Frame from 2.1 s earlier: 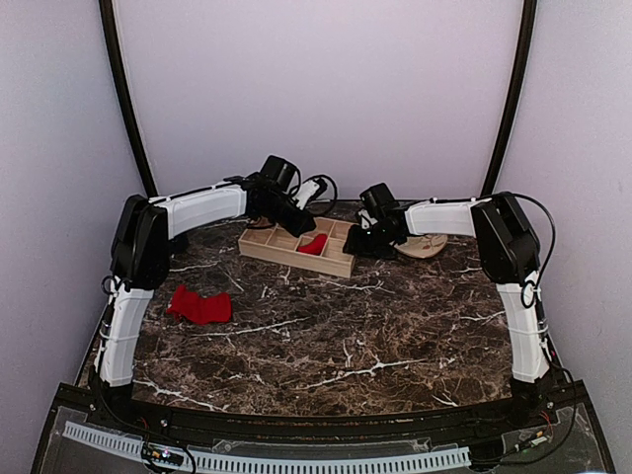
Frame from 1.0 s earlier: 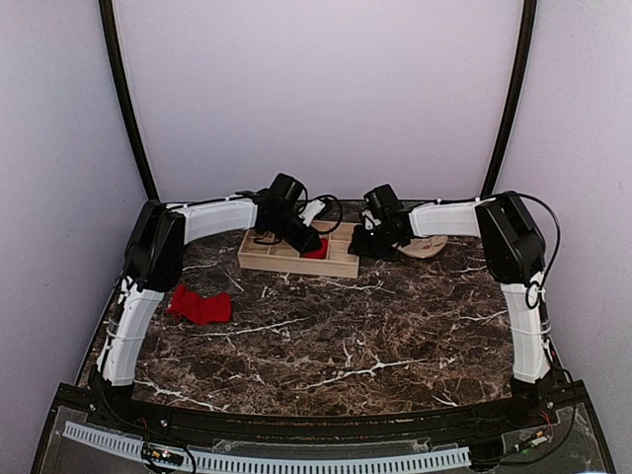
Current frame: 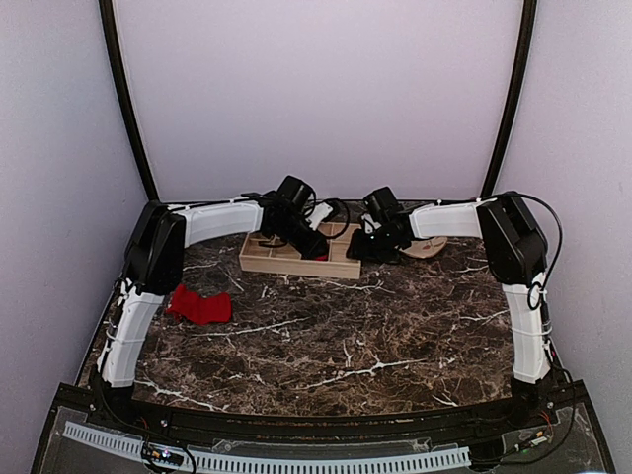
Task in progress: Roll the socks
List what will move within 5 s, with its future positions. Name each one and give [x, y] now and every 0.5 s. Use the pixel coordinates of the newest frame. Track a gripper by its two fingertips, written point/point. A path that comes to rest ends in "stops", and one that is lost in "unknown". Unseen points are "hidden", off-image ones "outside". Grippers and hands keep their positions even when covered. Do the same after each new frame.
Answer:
red Santa sock: [200, 306] [200, 306] [200, 306] [200, 306] [200, 306] [200, 306] [200, 306] [200, 306] [202, 307] [221, 311] [296, 296]
robot's left gripper: [319, 246]/[326, 252] [313, 216]/[321, 223] [261, 226]/[277, 232] [228, 234]/[262, 236] [215, 261]/[251, 262] [212, 293]/[246, 299] [216, 300]/[244, 307] [220, 306]/[238, 311] [229, 312]/[230, 312] [256, 287]/[256, 287] [303, 255]/[304, 255]
robot's right gripper: [347, 255]/[360, 258] [348, 240]/[362, 243] [351, 230]/[366, 232] [364, 212]/[398, 215] [346, 201]/[371, 201] [339, 227]/[363, 227] [343, 238]/[366, 238] [345, 240]/[368, 240] [352, 236]/[375, 237] [371, 232]/[395, 234] [397, 230]/[423, 233]

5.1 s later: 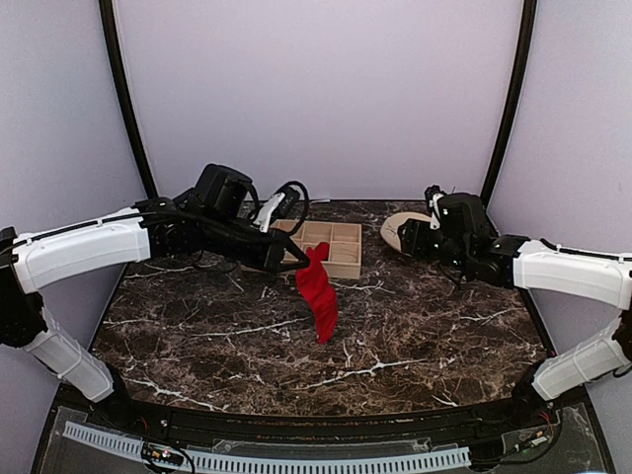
red Santa sock: [317, 292] [300, 289] [295, 250] [318, 312] [318, 330] [314, 338] [314, 338] [315, 338] [314, 337] [313, 334] [311, 332]
robot's left gripper: [307, 262]/[307, 262] [290, 260]/[291, 260] [300, 237]/[300, 237] [323, 341]/[323, 342] [295, 368]/[302, 387] [310, 338]/[312, 339] [308, 341]/[309, 341] [309, 351]/[310, 351] [304, 345]/[304, 346] [296, 340]/[296, 340] [298, 347]/[299, 347]
robot's right gripper: [399, 229]/[424, 233] [396, 233]/[421, 236] [393, 235]/[418, 238] [393, 236]/[419, 239] [361, 258]/[387, 255] [334, 271]/[335, 271] [314, 294]/[314, 294] [311, 303]/[311, 303] [321, 298]/[321, 298] [328, 299]/[328, 299] [319, 293]/[319, 293]

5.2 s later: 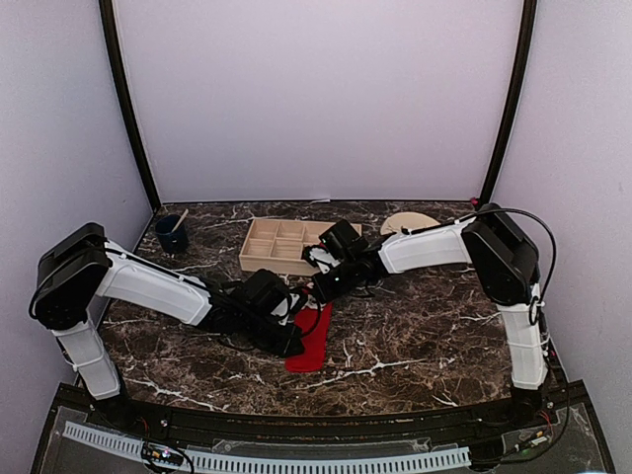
robot's left gripper: [302, 351]/[303, 351] [300, 343]/[307, 345] [269, 322]/[286, 327] [259, 329]/[276, 334] [253, 331]/[270, 335] [250, 334]/[267, 337] [251, 333]/[268, 336] [252, 334]/[268, 337] [252, 335]/[268, 338] [254, 337]/[270, 341] [258, 338]/[274, 343]
robot's right gripper: [315, 293]/[315, 293] [306, 280]/[315, 276] [325, 301]/[335, 293] [319, 358]/[327, 340] [315, 377]/[320, 357] [314, 380]/[317, 360] [315, 380]/[317, 360] [314, 374]/[314, 365] [314, 371]/[314, 369] [314, 362]/[314, 362] [309, 351]/[309, 351]

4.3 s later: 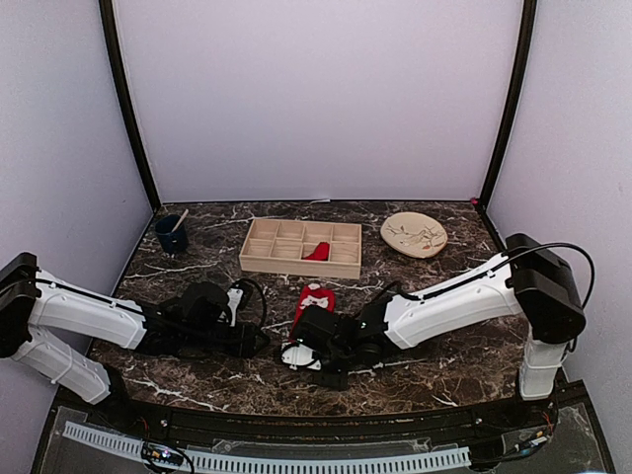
robot's left gripper: [252, 336]/[269, 340] [256, 337]/[272, 341] [262, 341]/[277, 347] [264, 342]/[277, 350] [269, 344]/[278, 354] [280, 356]/[288, 372] [277, 343]/[287, 362] [285, 345]/[295, 365] [291, 351]/[296, 362] [293, 364]/[294, 365] [298, 367]/[298, 367]
robot's right gripper: [314, 368]/[314, 368] [311, 356]/[311, 356] [308, 360]/[308, 360] [307, 358]/[307, 358] [305, 363]/[305, 363] [305, 358]/[305, 358] [307, 360]/[307, 360] [308, 362]/[308, 362] [310, 364]/[310, 364] [311, 364]/[311, 364] [316, 368]/[317, 368]

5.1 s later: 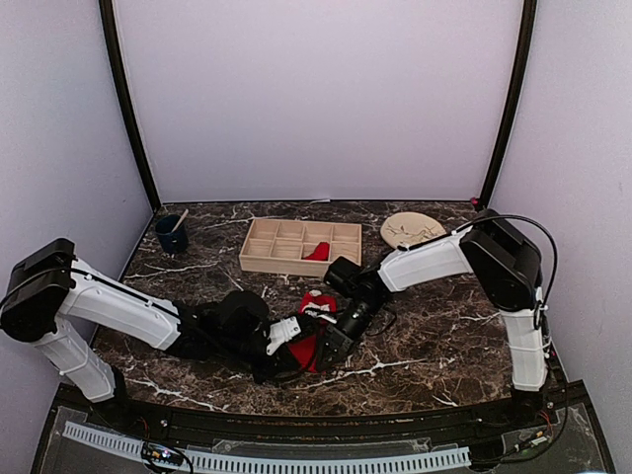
robot's left gripper: [298, 364]/[298, 365] [302, 372]/[302, 372] [303, 371]/[304, 372] [301, 378]/[302, 379] [301, 376]/[302, 376] [301, 377]/[302, 377] [300, 377]/[300, 377] [299, 377]/[299, 377] [296, 369]/[299, 369] [287, 355]/[293, 355] [275, 330]/[281, 333]
robot's right gripper: [318, 369]/[319, 369] [324, 360]/[327, 359] [343, 351]/[347, 349] [348, 356]/[353, 349] [327, 374]/[330, 363] [315, 382]/[317, 368] [317, 383]/[318, 370] [316, 379]/[317, 372] [315, 376]/[315, 374] [316, 375]/[316, 373] [314, 370]/[314, 369]

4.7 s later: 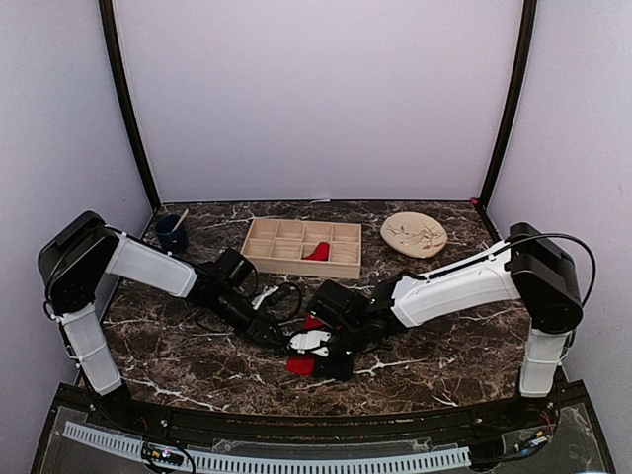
robot's left gripper: [281, 346]/[287, 346] [278, 331]/[284, 337] [286, 348]/[290, 355] [300, 360]/[304, 372] [302, 367]/[305, 381] [300, 372]/[302, 383] [304, 376]/[304, 377] stops
robot's right gripper: [315, 375]/[315, 373] [317, 371]/[317, 370] [318, 375]/[318, 375] [319, 377]/[319, 376] [318, 376]/[318, 376] [318, 378]/[318, 377] [320, 379]/[320, 379] [323, 371]/[325, 368] [334, 365]/[338, 362] [348, 354]/[354, 350] [344, 362]/[350, 353]

